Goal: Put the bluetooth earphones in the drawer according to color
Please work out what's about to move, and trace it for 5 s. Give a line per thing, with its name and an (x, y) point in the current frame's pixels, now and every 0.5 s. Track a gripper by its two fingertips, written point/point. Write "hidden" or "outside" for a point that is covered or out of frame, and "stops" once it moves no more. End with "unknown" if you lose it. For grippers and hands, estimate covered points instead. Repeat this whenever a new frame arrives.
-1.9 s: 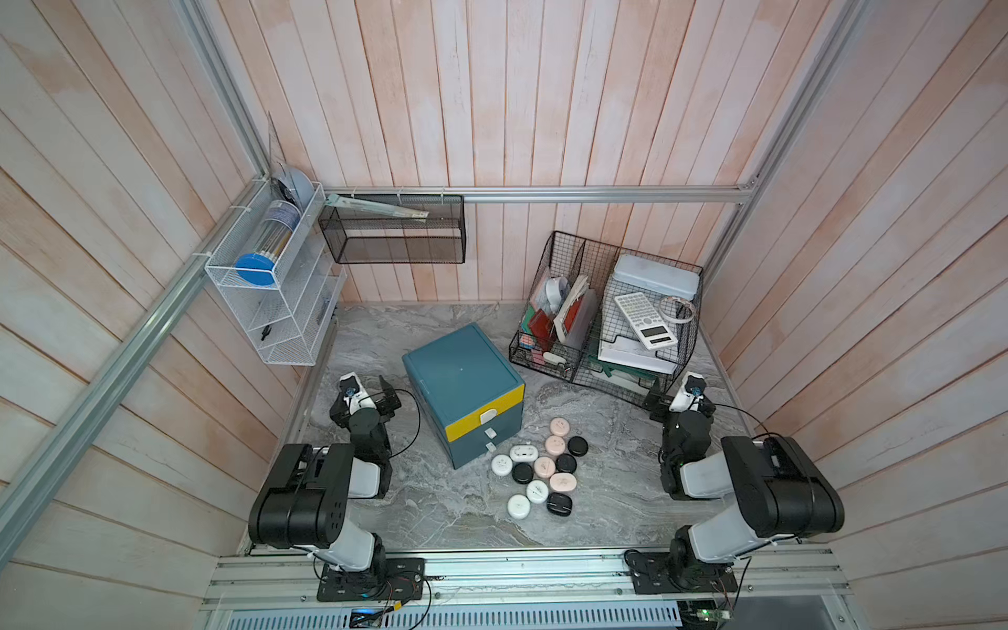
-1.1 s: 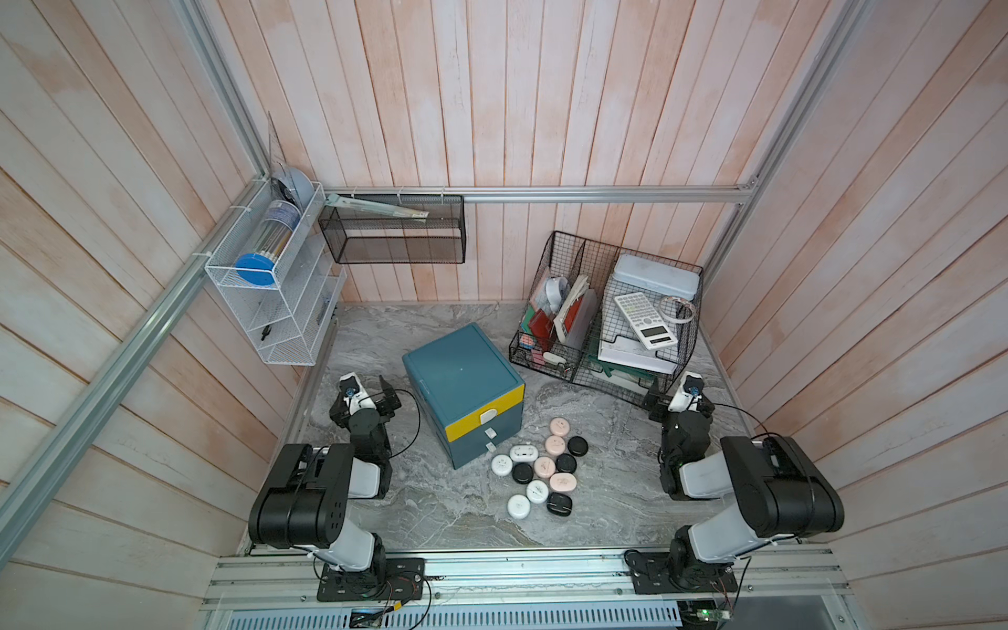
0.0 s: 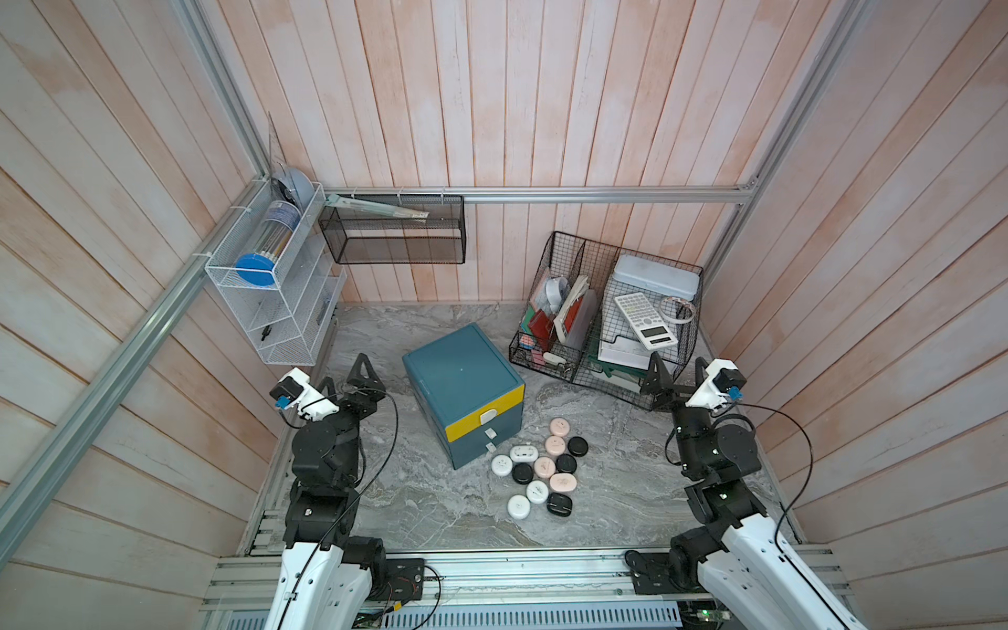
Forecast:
teal drawer cabinet: (463, 394) (463, 394) (462, 393) (460, 391) (459, 388) (459, 384) (457, 382) stops
robot's left gripper: (330, 377)/(364, 355) (359, 395)/(387, 372) (403, 405)/(430, 383) (416, 397)/(444, 377) (414, 386)/(441, 367) (400, 389)/(430, 366) (414, 387)/(442, 367) (415, 384)/(441, 365) stops
robot's right gripper: (654, 352)/(698, 358) (621, 371)/(648, 373) (548, 406)/(566, 398) (504, 409)/(523, 399) (496, 394)/(518, 388) (498, 400)/(524, 390) (482, 400)/(502, 395) (477, 397)/(493, 395) (473, 397)/(487, 395) (477, 397)/(487, 396) (478, 399)/(497, 397)

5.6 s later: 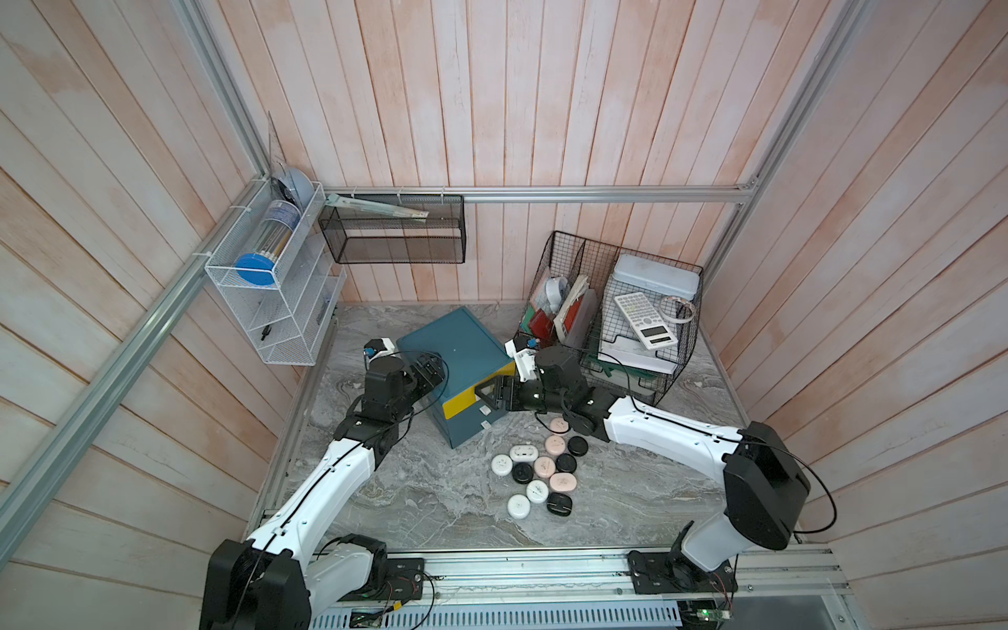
yellow drawer: (466, 372) (466, 370) (466, 370) (480, 385) (495, 400) (490, 392) stops
robot's left gripper: (413, 376)/(439, 357) (414, 375)/(440, 356) (414, 375)/(439, 356) (408, 373)/(434, 354) (395, 365)/(418, 343) (388, 347)/(409, 324) (374, 346)/(395, 322) (364, 357)/(387, 329) (367, 398)/(389, 370) (370, 434)/(392, 405) (374, 437)/(397, 408)
robot's right gripper: (475, 390)/(494, 390) (471, 389)/(488, 390) (472, 391)/(486, 391) (480, 396)/(493, 397) (500, 419)/(513, 419) (496, 410)/(508, 411) (498, 402)/(510, 403) (501, 412)/(522, 412) (533, 420)/(562, 420) (560, 420)/(591, 423) (549, 426)/(578, 424)

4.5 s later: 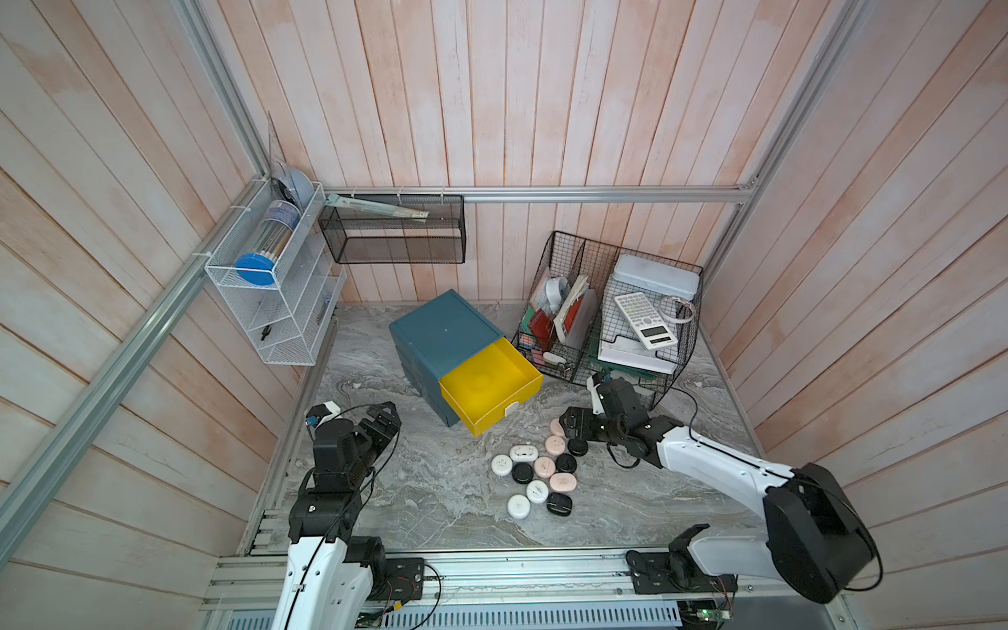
round pink earphone case: (559, 427) hidden hidden hidden hidden hidden hidden hidden (518, 380) stops
robot's left gripper: (370, 434)/(392, 405) (374, 437)/(397, 408) (375, 436)/(397, 407) (375, 435)/(397, 407) (374, 435)/(397, 406) (375, 435)/(398, 407) (391, 431)/(419, 407) (389, 436)/(418, 412) (388, 443)/(417, 419) stops
robot's right gripper: (560, 420)/(591, 423) (549, 426)/(578, 424) (549, 426)/(576, 422) (555, 426)/(575, 423) (556, 394)/(577, 392) (541, 356)/(560, 352) (509, 359)/(531, 351) (531, 381)/(556, 372) (546, 451)/(571, 442) (550, 482)/(576, 474) (548, 482)/(574, 473)

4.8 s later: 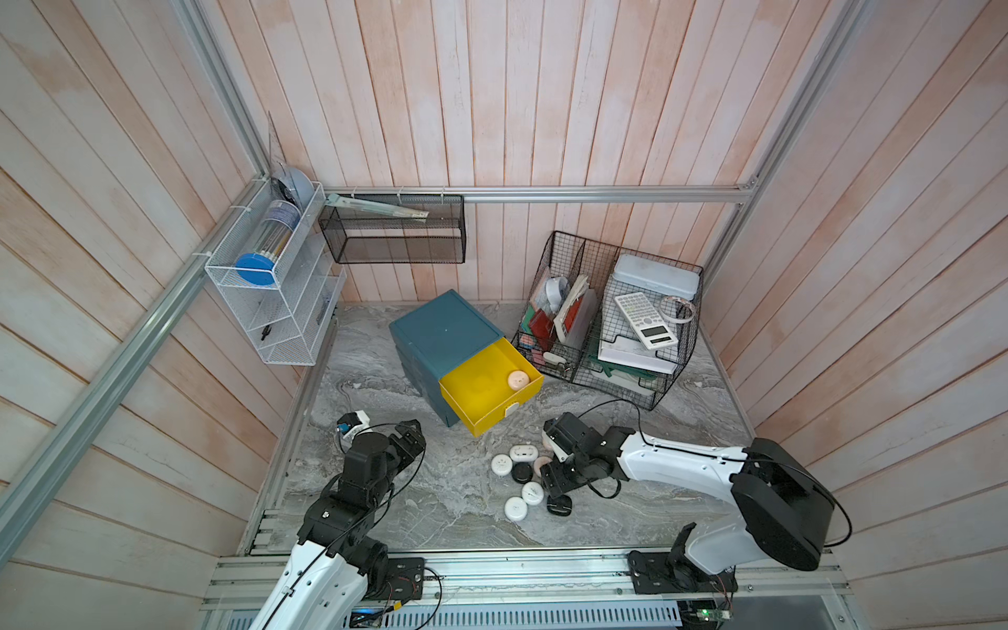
oval pink earphone case: hidden hidden (589, 476) (589, 476) (593, 477) (578, 426) (544, 371) (501, 378) (477, 408) (488, 405) (488, 405)
robot's left gripper: (389, 447)/(417, 423) (389, 447)/(417, 423) (389, 447)/(417, 423) (389, 447)/(418, 423) (390, 447)/(419, 424) (394, 446)/(423, 424) (394, 447)/(424, 425) (406, 446)/(438, 428) (458, 476)/(496, 474) (527, 480)/(564, 487) (540, 471)/(571, 480)
robot's right gripper: (544, 486)/(570, 475) (559, 478)/(586, 472) (578, 475)/(611, 475) (576, 467)/(608, 473) (586, 467)/(604, 472) (570, 419)/(589, 422) (537, 355)/(556, 354) (483, 365)/(500, 361) (510, 359)/(535, 353) (579, 381)/(608, 385) (604, 385)/(634, 396)

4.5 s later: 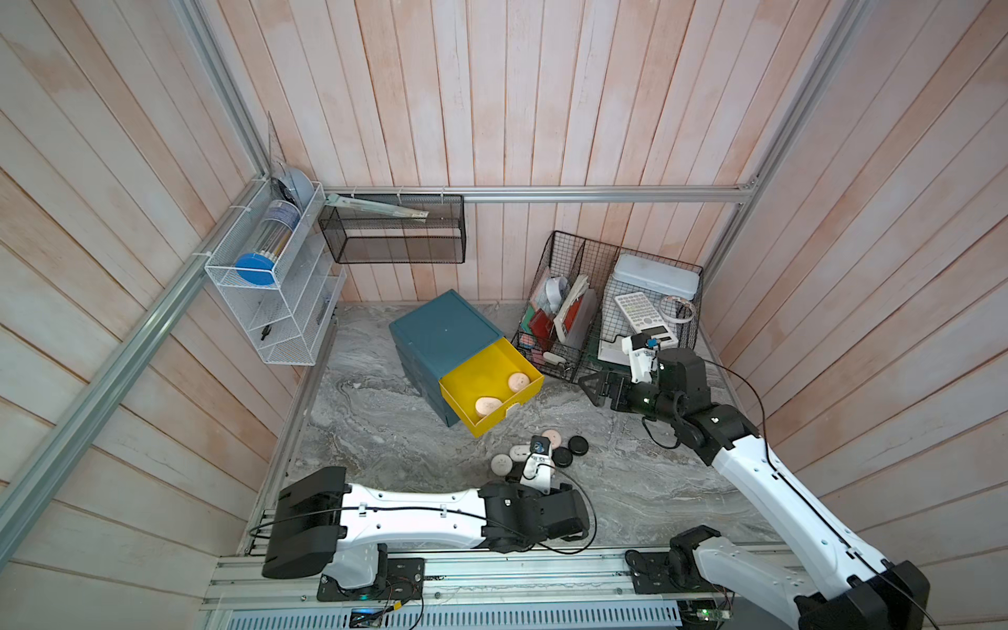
robot's left gripper: (527, 480)/(564, 487) (540, 471)/(571, 480) (532, 465)/(560, 473) (540, 466)/(566, 475) (550, 464)/(569, 471) (555, 463)/(577, 471) (548, 467)/(577, 478) (550, 476)/(572, 486) (550, 466)/(571, 475) (527, 403)/(551, 408) (465, 374)/(489, 373)
robot's right gripper: (579, 381)/(608, 385) (604, 385)/(634, 396) (606, 388)/(634, 399) (605, 390)/(633, 402) (605, 391)/(632, 403) (605, 393)/(632, 405) (604, 394)/(631, 406) (603, 397)/(629, 409) (603, 397)/(628, 408) (600, 399)/(625, 411) (570, 417)/(598, 420)

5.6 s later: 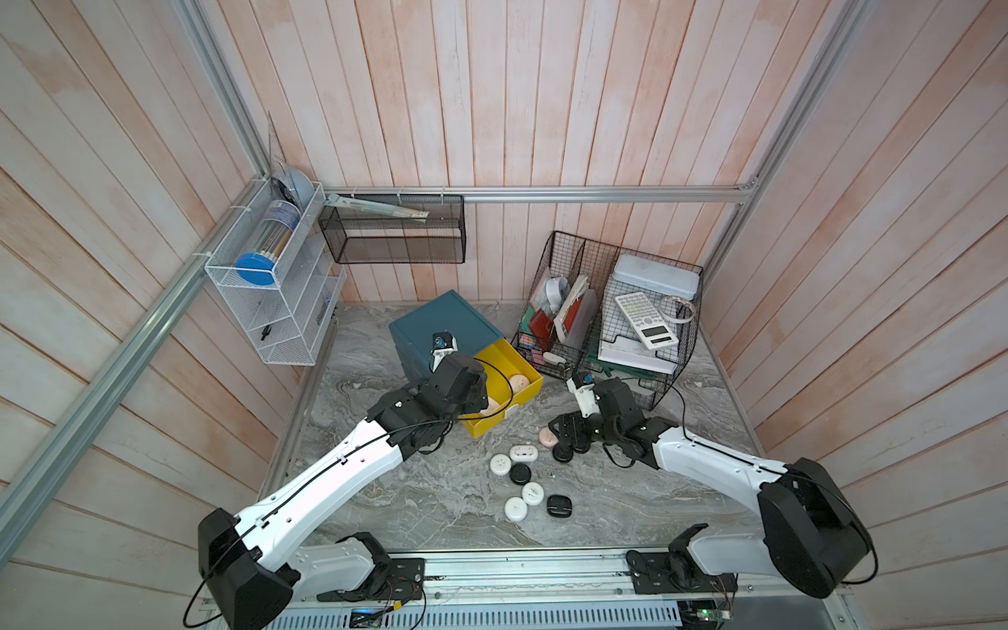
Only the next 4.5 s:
round pink earphone case: (548, 436) (548, 436) hidden hidden hidden hidden hidden (576, 439) hidden hidden
robot's left gripper: (443, 385)/(480, 381) (413, 401)/(455, 389) (399, 413)/(437, 394) (398, 413)/(437, 394) stops
robot's right gripper: (549, 426)/(575, 419) (544, 439)/(570, 430) (544, 438)/(571, 428) (546, 427)/(570, 421) (546, 425)/(574, 420) (551, 427)/(574, 422) (565, 427)/(579, 424) (562, 428)/(590, 423) (566, 440)/(592, 434) (570, 436)/(590, 432)

